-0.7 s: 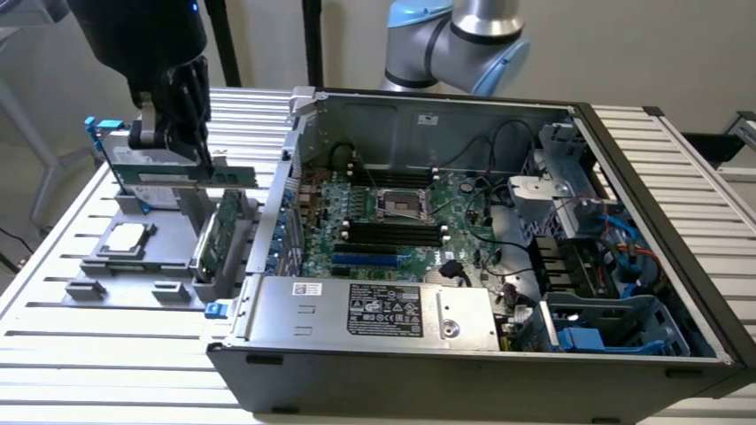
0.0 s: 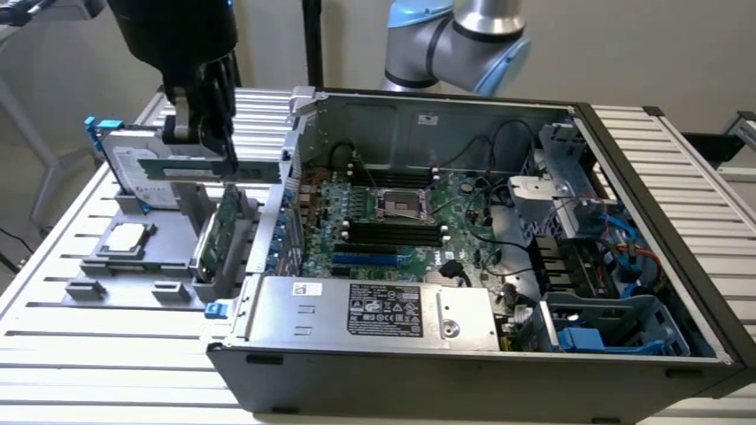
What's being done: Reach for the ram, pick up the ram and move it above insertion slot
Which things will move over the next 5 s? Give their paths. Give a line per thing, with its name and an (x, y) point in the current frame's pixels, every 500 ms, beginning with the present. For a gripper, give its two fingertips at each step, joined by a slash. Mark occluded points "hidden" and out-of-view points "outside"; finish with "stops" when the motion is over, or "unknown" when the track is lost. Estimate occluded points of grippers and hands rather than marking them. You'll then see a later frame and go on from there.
green RAM stick: (209, 170) (231, 169) (254, 167) (279, 167) (303, 165) (324, 162) (341, 157) (354, 151) (366, 145) (377, 139) (388, 133)
gripper: (234, 169)/(233, 171) (256, 167)/(255, 170) (279, 166)/(279, 168) (302, 165)/(302, 167) (325, 164)/(325, 166) (347, 162)/(348, 164) (363, 157)/(363, 159) (374, 150)/(374, 152) (385, 144)/(385, 146) (395, 137)/(396, 139) (405, 132)/(405, 134)

